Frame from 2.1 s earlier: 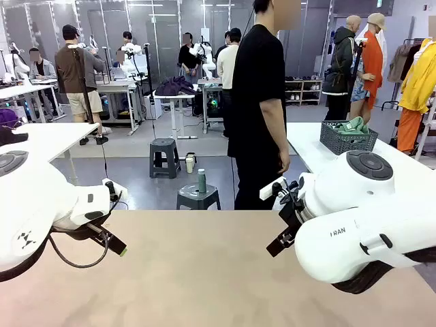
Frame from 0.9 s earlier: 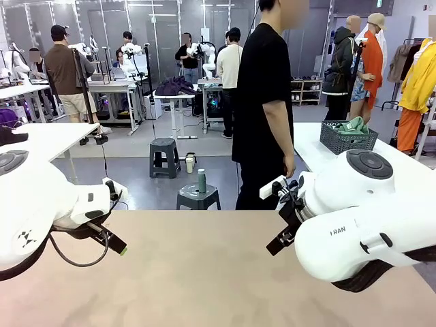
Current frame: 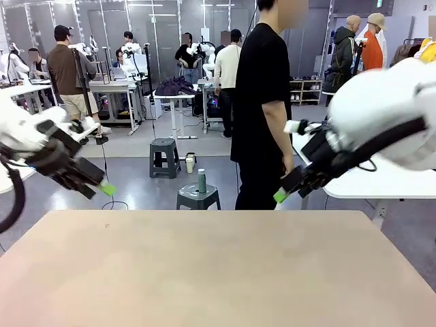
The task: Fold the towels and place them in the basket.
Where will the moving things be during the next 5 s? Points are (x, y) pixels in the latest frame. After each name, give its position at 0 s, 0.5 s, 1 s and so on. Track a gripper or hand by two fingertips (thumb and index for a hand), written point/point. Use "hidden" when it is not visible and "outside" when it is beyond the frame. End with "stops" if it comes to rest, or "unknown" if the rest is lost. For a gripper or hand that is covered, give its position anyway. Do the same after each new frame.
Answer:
green towel: hidden (352, 131) (352, 131) (352, 131) (351, 131) (351, 130) (346, 112) (341, 92) (345, 107) (341, 115) (335, 122)
dark gray plastic basket: (349, 138) (349, 138) (349, 138) (349, 138) (349, 138) (348, 138) (349, 119) (350, 89) (354, 64) (351, 80) (347, 108)
blue-gray towel: hidden (348, 140) (348, 140) (348, 140) (348, 140) (348, 139) (347, 120) (343, 96) (326, 103) (319, 113) (315, 124)
blue-gray towel: hidden hidden hidden hidden hidden hidden hidden hidden (325, 108) (321, 116) (316, 126)
green towel: hidden (346, 129) (346, 129) (346, 129) (346, 129) (346, 129) (342, 114) (335, 98) (329, 124) (328, 129) (328, 129)
hand on the left: (292, 172)/(285, 178) (290, 173)/(283, 178) (290, 173)/(282, 179) (292, 168)/(284, 173) (303, 145)/(299, 151) (347, 134)/(348, 142) (362, 109)/(364, 118) (358, 76)/(360, 86) (358, 52)/(363, 61) (353, 67)/(360, 75) (347, 92)/(355, 99)
hand on the right: outside outside outside outside (305, 118)/(306, 125) (322, 119)/(325, 124) (328, 104)/(332, 108) (329, 79)/(333, 82) (336, 58)/(340, 62) (338, 70)/(343, 72) (338, 89)/(346, 90)
robot's left gripper: (112, 193)/(95, 195) (39, 158)/(37, 175) outside outside stops
robot's right gripper: (300, 196)/(278, 198) (338, 179)/(329, 162) (400, 179)/(402, 154) (432, 193)/(435, 167) stops

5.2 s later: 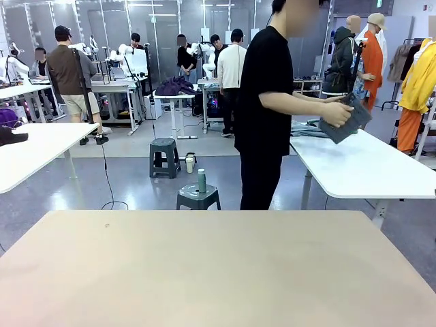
green towel: (333, 125) (333, 125) (333, 125) (335, 126) (336, 126) (336, 126) (333, 117) (326, 91) (286, 128) (246, 165) (220, 198)
dark gray plastic basket: (345, 119) (368, 141) (391, 163) stops
hand on the left: (345, 102)/(354, 109) (303, 138)/(306, 145) (262, 175)/(258, 181) (278, 172)/(273, 178) (290, 172)/(283, 178) (295, 177)/(286, 184) (296, 177)/(287, 183) (320, 117)/(320, 123) (275, 133)/(273, 140) (230, 150)/(227, 156) (197, 168)/(195, 175)
hand on the right: (339, 97)/(347, 97) (357, 118)/(367, 118) (375, 138)/(388, 140) (344, 134)/(354, 134) (319, 126)/(327, 127) (311, 120)/(316, 122) (319, 101)/(322, 103) (332, 66)/(337, 65) (298, 100)/(302, 101) (265, 134)/(268, 138) (246, 163)/(248, 171)

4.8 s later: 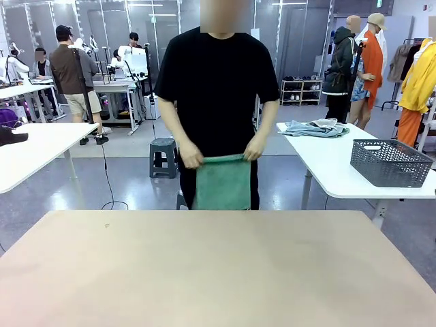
green towel: (222, 187) (216, 215) (210, 243) (204, 272) stops
hand on the left: (202, 160)/(200, 166) (190, 179)/(187, 189) (178, 198)/(175, 212) (166, 217)/(163, 234) (175, 202)/(177, 215) (198, 197)/(199, 205) (226, 187)/(224, 194) (254, 164)/(252, 171) (282, 142)/(279, 149) (305, 132)/(301, 139) (316, 120)/(313, 126)
hand on the right: (245, 155)/(247, 160) (247, 177)/(250, 186) (249, 199)/(252, 213) (251, 221)/(254, 239) (257, 203)/(265, 214) (261, 178)/(268, 183) outside outside outside outside outside
robot's left gripper: outside outside outside outside outside outside outside outside (22, 186)/(43, 171) (53, 236)/(77, 206) (45, 295)/(73, 258)
robot's right gripper: (433, 195)/(435, 169) (433, 195)/(435, 169) (433, 195)/(435, 169) (433, 195)/(435, 169) (433, 195)/(435, 169) (433, 195)/(435, 169) (429, 187)/(432, 162) (384, 162)/(384, 157) (334, 159)/(336, 177) (314, 203)/(320, 235) (307, 238)/(316, 272)

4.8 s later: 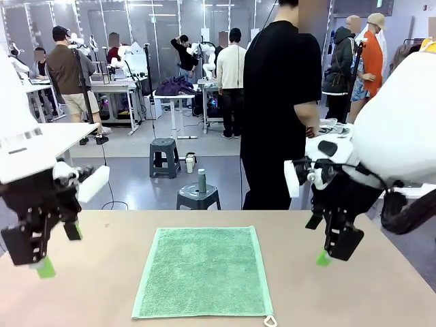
blue-gray towel: (313, 129) (310, 117) (307, 117) (304, 124) (309, 128) (342, 124) (323, 147) (323, 146) (323, 145) (322, 143) (320, 140)
hand on the left: (316, 131)/(311, 137) (316, 103)/(316, 110) (318, 99)/(321, 106) (323, 111)/(327, 117) (329, 119)/(333, 125) (341, 110)/(344, 117) (317, 138)/(316, 145) (343, 137)/(342, 146) (346, 145)/(343, 154) (332, 145)/(329, 153) (318, 145)/(315, 152)
hand on the right: outside (311, 81)/(316, 77) (311, 87)/(316, 85) (311, 98)/(315, 100) (312, 106)/(316, 110) (320, 103)/(323, 107) outside outside outside outside outside
robot's left gripper: (50, 276)/(77, 241) (41, 301)/(70, 264) (42, 301)/(71, 263) (83, 315)/(104, 276) (120, 324)/(132, 285) outside/(140, 293) outside/(141, 298) outside/(140, 296) outside/(140, 299) outside/(138, 308) (138, 323)/(140, 311)
robot's right gripper: (310, 231)/(319, 264) (305, 239)/(312, 272) (304, 239)/(312, 271) (291, 244)/(298, 277) (266, 274)/(274, 309) (263, 288)/(270, 323) (263, 291)/(268, 326) (265, 294)/outside (265, 298)/outside (265, 302)/outside (266, 313)/(268, 324)

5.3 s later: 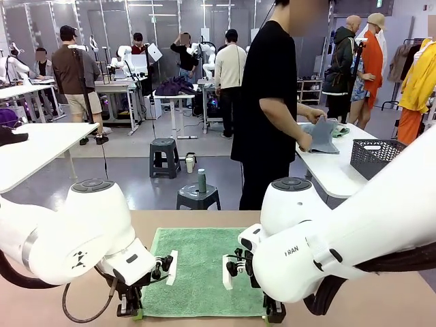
green towel: (204, 272) (204, 272) (204, 272) (206, 269) (207, 265) (210, 260) (210, 259) (210, 258) (211, 255) stops
blue-gray towel: (320, 138) (322, 146) (322, 146) (330, 155) (338, 164) hidden hidden hidden hidden hidden hidden
hand on the left: (310, 144)/(306, 151) (308, 146)/(304, 153) (325, 146)/(323, 153) (334, 153)/(333, 160) (342, 159)/(343, 167) outside outside outside outside outside outside
hand on the right: (316, 121)/(326, 119) (318, 140)/(330, 140) outside outside outside outside outside outside outside outside outside
robot's left gripper: (140, 318)/(141, 311) (140, 315)/(140, 312) (140, 315)/(141, 312) (140, 315)/(141, 312) (143, 294)/(144, 292) (144, 267)/(144, 265) (146, 252)/(146, 249) (158, 239)/(158, 237) (162, 230)/(163, 228) stops
robot's right gripper: (267, 316)/(267, 317) (267, 312)/(267, 316) (267, 311)/(267, 315) (267, 311)/(267, 315) (272, 297)/(273, 301) (275, 274)/(276, 278) (273, 257)/(273, 260) (264, 247)/(264, 250) (265, 238)/(265, 241) (265, 234)/(265, 236) (264, 234)/(265, 237)

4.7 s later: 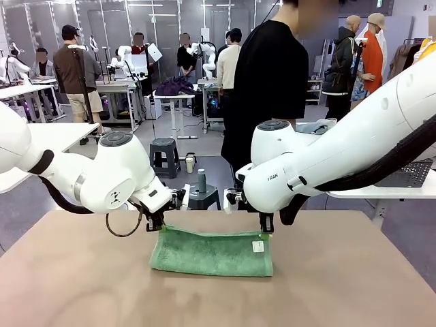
blue-gray towel: (309, 128) (309, 128) (308, 125) (305, 120) hidden (303, 125) (307, 131) (313, 142) stops
hand on the left: outside outside outside outside (303, 112)/(304, 120) (320, 115)/(318, 124) (324, 120)/(322, 129) (306, 134)/(306, 142) (313, 140)/(314, 147) (339, 141)/(339, 149) (330, 141)/(332, 147)
hand on the right: outside (292, 119)/(296, 120) (298, 115)/(302, 116) (304, 101)/(309, 100) (301, 99)/(305, 100) (307, 101)/(311, 105) (306, 107)/(310, 110) (295, 119)/(298, 123) outside outside (311, 130)/(317, 134)
robot's left gripper: (163, 227)/(163, 226) (163, 228)/(164, 226) (167, 231)/(169, 211) (163, 228)/(166, 203) (139, 225)/(135, 200) (105, 238)/(90, 220) (88, 246)/(73, 226) stops
robot's right gripper: (265, 234)/(265, 237) (264, 234)/(264, 237) (261, 222)/(262, 242) (268, 215)/(267, 237) (288, 220)/(272, 238) (286, 229)/(260, 240) (288, 232)/(260, 241) (290, 237)/(261, 243) (290, 250)/(260, 249) (284, 256)/(257, 253) (272, 256)/(265, 255)

